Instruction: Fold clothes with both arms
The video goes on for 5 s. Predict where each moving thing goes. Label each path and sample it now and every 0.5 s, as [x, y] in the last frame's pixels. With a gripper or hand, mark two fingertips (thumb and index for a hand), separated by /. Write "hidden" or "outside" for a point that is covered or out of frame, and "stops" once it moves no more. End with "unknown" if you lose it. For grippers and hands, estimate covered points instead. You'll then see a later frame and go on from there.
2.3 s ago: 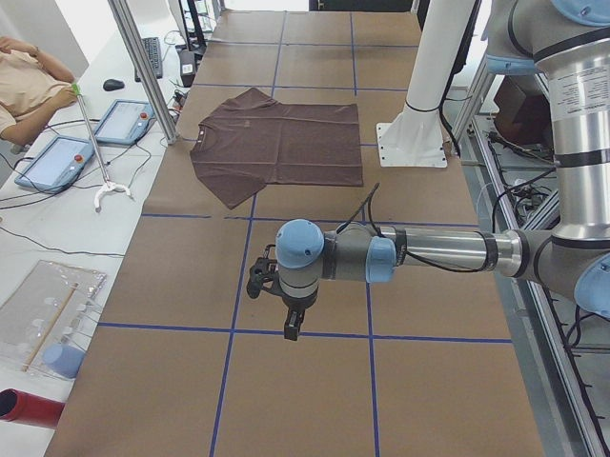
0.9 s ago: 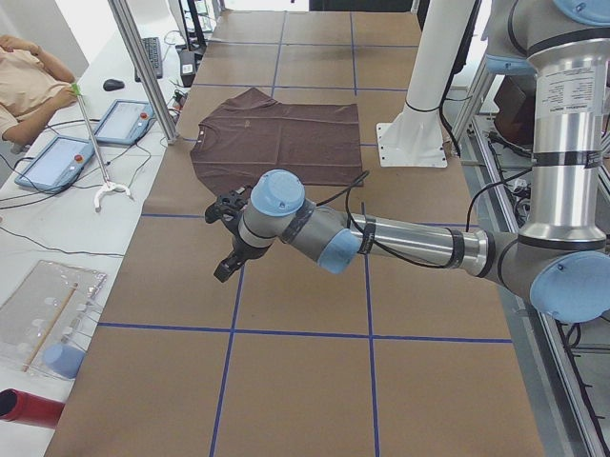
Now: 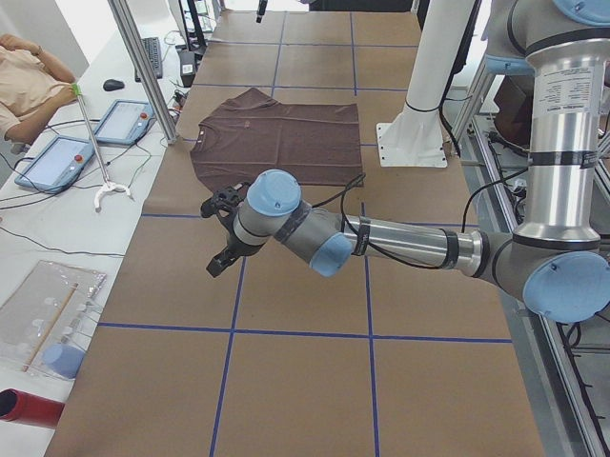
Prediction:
robot's left gripper: [217, 271]/[244, 249] [217, 272]/[244, 250] [218, 273]/[245, 251] [218, 273]/[245, 251] [218, 273]/[245, 251] [218, 273]/[245, 251] [218, 273]/[245, 251] [217, 273]/[244, 251] [217, 272]/[244, 250] [214, 267]/[242, 245] [216, 248]/[242, 228]
robot's right gripper: [258, 23]/[259, 16] [243, 66]/[245, 58] [247, 86]/[249, 79] [250, 90]/[251, 83] [251, 92]/[253, 85] [251, 92]/[252, 87] [248, 91]/[248, 90] [242, 99]/[242, 99] [245, 111]/[246, 109] [243, 110]/[246, 100] [245, 69]/[245, 58]

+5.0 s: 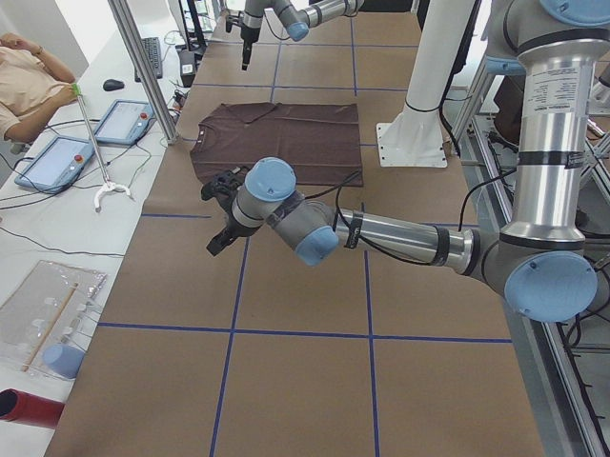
robot's left gripper: [216, 250]/[242, 229] [218, 217]/[235, 194] [217, 206]/[225, 188] [221, 211]/[224, 196] [226, 210]/[229, 196] [228, 208]/[231, 196] [229, 209]/[231, 197] [230, 208]/[232, 199] [231, 200]/[231, 200] [234, 176]/[234, 176] [240, 164]/[240, 164]
robot's right gripper: [244, 71]/[245, 60] [256, 30]/[253, 22] [262, 19]/[259, 12] stops

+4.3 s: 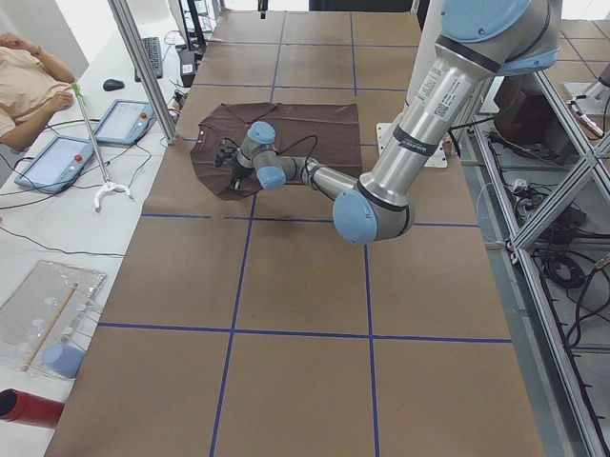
robot's left gripper: [231, 190]/[231, 189] [239, 167]/[239, 167] [239, 164]/[239, 164] [236, 162]/[236, 162] [240, 154]/[242, 144] [263, 150]/[267, 132] [302, 156]/[305, 136] [350, 174]/[347, 155] [362, 183]/[359, 174] stops
robot's right gripper: [263, 19]/[260, 12] [263, 19]/[260, 12] [263, 19]/[260, 12] [263, 19]/[260, 12] [263, 22]/[261, 15] [277, 44]/[276, 38] [312, 77]/[314, 69] [337, 87]/[340, 80] stops

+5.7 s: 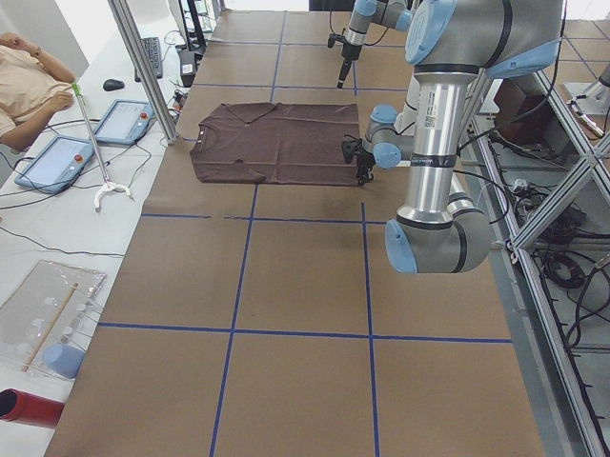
robot's right gripper: [339, 88]/[342, 81] [339, 88]/[342, 81] [339, 88]/[342, 81] [339, 88]/[342, 81] [339, 88]/[342, 81] [340, 94]/[343, 89] [343, 102]/[346, 96] [348, 104]/[351, 97] [353, 106]/[355, 100] stops

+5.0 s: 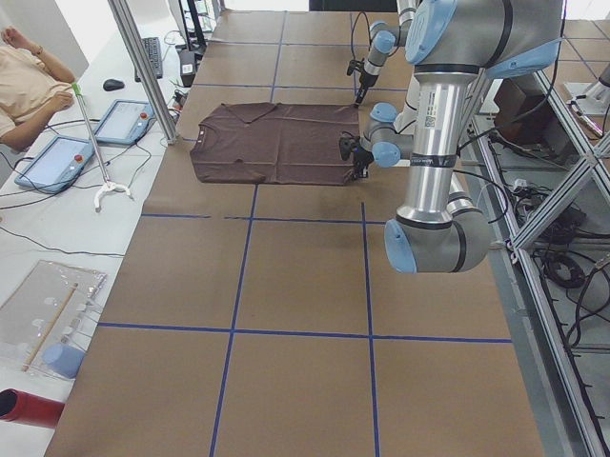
brown T-shirt: [277, 145] [277, 145] [277, 145] [282, 141] [288, 140] [294, 141] [292, 144] [284, 147] [280, 148] stops
hand on the left: [8, 42]/[2, 33] [6, 38]/[3, 29] [4, 34]/[4, 25] [8, 26]/[9, 14] [10, 22]/[9, 9] [10, 23]/[5, 12] [11, 25]/[3, 16] [13, 28]/[2, 21] [11, 33]/[3, 27] [8, 39]/[4, 33] [17, 48]/[13, 41]
hand on the right: [70, 92]/[72, 98] [70, 92]/[72, 98] [70, 92]/[72, 98] [70, 92]/[72, 98] [70, 92]/[72, 98] [70, 92]/[72, 98] [70, 92]/[72, 98] [70, 92]/[72, 98] [70, 92]/[72, 98] [70, 92]/[72, 98] [43, 77]/[45, 78]
robot's left gripper: [353, 179]/[353, 179] [353, 179]/[353, 179] [353, 178]/[353, 178] [359, 163]/[359, 162] [379, 129]/[379, 129] [362, 124]/[362, 123] [322, 126]/[322, 125] [289, 139]/[289, 138] [263, 159]/[263, 159] [255, 173]/[255, 173] [251, 178]/[251, 178]
robot's right gripper: [355, 108]/[357, 104] [356, 108]/[357, 105] [356, 106]/[356, 106] [357, 97]/[357, 96] [371, 66]/[371, 66] [358, 61]/[358, 61] [323, 60]/[323, 60] [292, 75]/[292, 75] [269, 86]/[269, 85] [260, 96]/[260, 96] [259, 99]/[259, 99]

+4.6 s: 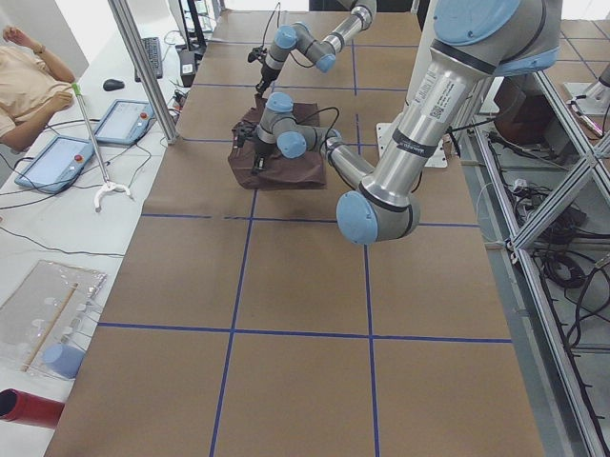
brown T-shirt: [277, 147] [276, 147] [275, 147] [274, 148] [275, 148] [276, 148] [275, 149] [270, 154] [265, 158] [259, 163] [247, 168]
hand on the left: [8, 40]/[4, 33] [18, 48]/[14, 42] [29, 57]/[25, 51] [37, 65]/[33, 59] [41, 69]/[37, 64] [41, 70]/[39, 67] [41, 74]/[39, 73] [39, 85]/[34, 86] [36, 97]/[29, 100] [32, 108]/[23, 112] [17, 118]/[9, 121]
hand on the right: [70, 92]/[72, 98] [40, 76]/[42, 76] [10, 59]/[11, 54] [1, 46]/[2, 40] [3, 43]/[3, 37] [7, 45]/[4, 40] [11, 46]/[6, 42] [15, 47]/[11, 43] [19, 47]/[16, 43] [22, 48]/[19, 44] [17, 49]/[13, 45]
robot's left gripper: [254, 173]/[254, 173] [251, 179]/[251, 179] [249, 181]/[249, 180] [253, 182]/[258, 169] [288, 186]/[289, 168] [311, 186]/[310, 174] [320, 186]/[319, 176] [319, 183]/[319, 182] [292, 197]/[292, 197] [230, 210]/[230, 210] [194, 207]/[194, 207]

